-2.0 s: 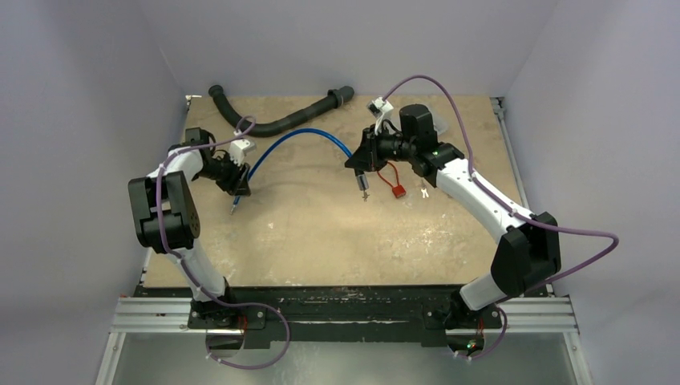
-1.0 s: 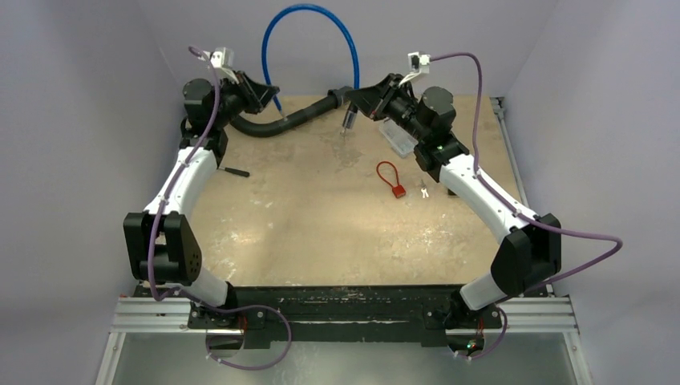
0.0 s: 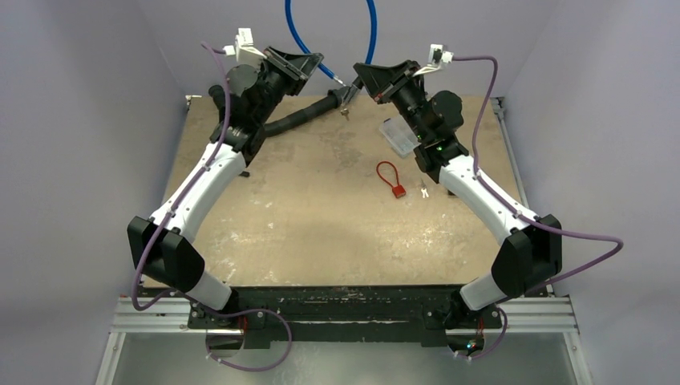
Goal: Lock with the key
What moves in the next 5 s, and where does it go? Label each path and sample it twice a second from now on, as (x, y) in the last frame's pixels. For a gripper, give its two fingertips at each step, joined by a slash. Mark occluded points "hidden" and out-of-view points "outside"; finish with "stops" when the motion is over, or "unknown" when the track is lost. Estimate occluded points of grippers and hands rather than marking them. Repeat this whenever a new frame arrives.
blue cable lock: (331, 38) (336, 40) (339, 41) (341, 43) (337, 47) (333, 51) (336, 53) (340, 52) stops
small keys on ring: (345, 112) (347, 110) (346, 109) (346, 109) (349, 113) (349, 119) (342, 125) (346, 119) stops
robot's left gripper: (319, 56)/(320, 55) (324, 59)/(325, 57) (327, 60)/(328, 58) (329, 68)/(330, 66) (332, 79)/(333, 78) (330, 88)/(331, 86) (329, 87)/(331, 86) (332, 89)/(338, 89) (335, 105)/(341, 113) (345, 113)/(350, 122) (347, 112)/(352, 118)
robot's right gripper: (357, 64)/(359, 64) (360, 63)/(362, 63) (359, 64)/(361, 64) (362, 66)/(364, 68) (360, 69)/(362, 70) (354, 74)/(356, 75) (350, 81)/(352, 82) (361, 74)/(362, 75) stops

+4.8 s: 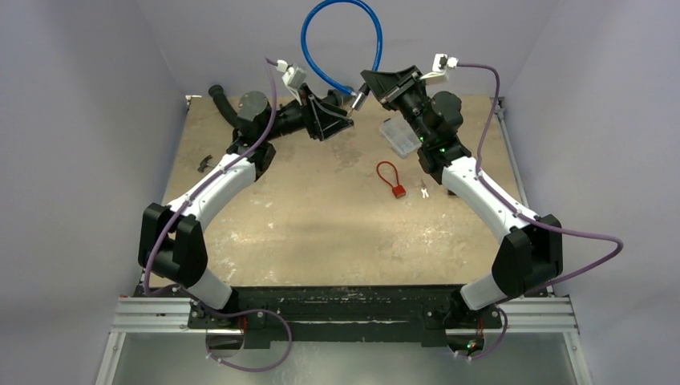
blue cable lock: (342, 51) (340, 51) (335, 50) (337, 52) (335, 69) (333, 97) (332, 103) (329, 100) (327, 100) (327, 95) (326, 91)
small keys on ring: (350, 118) (350, 121) (351, 125) (354, 126) (358, 142) (361, 161) (360, 166) (359, 165) (357, 163) (361, 156) (362, 154)
robot's left gripper: (347, 113)/(352, 120) (351, 112)/(351, 112) (354, 115)/(354, 116) (339, 121)/(341, 132) (326, 101)/(330, 116) (317, 68)/(324, 91) (340, 91)/(349, 98) (361, 92)/(368, 92) (366, 90)/(367, 90) (362, 80)/(363, 79) (360, 77)/(361, 77)
robot's right gripper: (364, 71)/(365, 72) (363, 72)/(364, 73) (362, 71)/(363, 72) (364, 74)/(365, 75) (364, 88)/(366, 88) (360, 115)/(362, 114) (360, 120)/(362, 120) (358, 118)/(360, 117) (352, 120)/(358, 117) (367, 128)/(374, 122) (368, 148)/(373, 143)

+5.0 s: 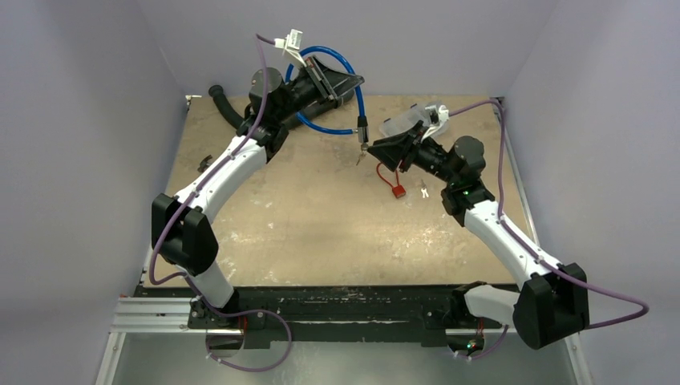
blue cable lock: (326, 91) (326, 91) (326, 91) (324, 90) (323, 90) (325, 90) (304, 54) (295, 82) (286, 110) (286, 128) (291, 148)
small keys on ring: (361, 154) (362, 152) (360, 153) (359, 152) (360, 153) (360, 156) (354, 176) (360, 181) (354, 179) (353, 189) (350, 191)
robot's left gripper: (360, 77)/(361, 77) (360, 77)/(361, 77) (360, 76)/(360, 76) (355, 73)/(356, 72) (352, 72)/(353, 71) (356, 72)/(356, 71) (335, 31)/(335, 31) (328, 68)/(329, 68) (322, 103)/(323, 103) (321, 121)/(322, 121) (324, 142)/(325, 143)
robot's right gripper: (369, 147)/(374, 142) (364, 148)/(370, 143) (358, 148)/(361, 145) (358, 144)/(359, 144) (357, 147)/(358, 146) (356, 152)/(357, 151) (352, 174)/(353, 173) (358, 179)/(359, 179) (352, 176)/(353, 175) (350, 183)/(351, 183) (348, 183)/(354, 182)

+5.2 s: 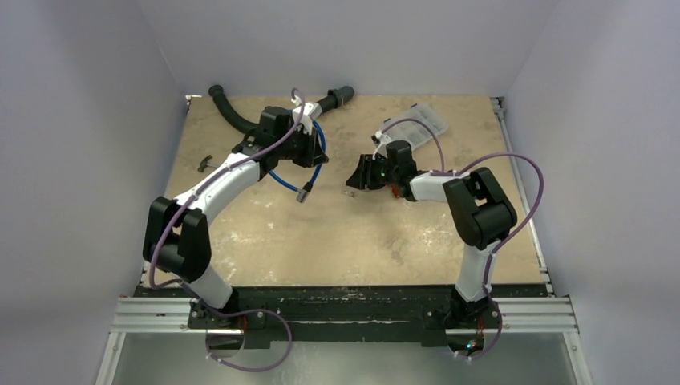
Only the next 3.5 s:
blue cable lock: (294, 158) (306, 166) (316, 165) stops
robot's left gripper: (325, 158)/(326, 159) (333, 169)/(334, 169) (340, 170)/(341, 170) (343, 170)/(344, 171) (340, 166)/(348, 170) (320, 142)/(339, 151) (248, 120)/(272, 121) (205, 149)/(232, 146)
robot's right gripper: (347, 183)/(356, 182) (348, 161)/(366, 158) (360, 164)/(380, 158) (367, 168)/(387, 162) (368, 168)/(388, 162) (380, 160)/(402, 155) (442, 122)/(466, 125) (463, 144)/(487, 148)

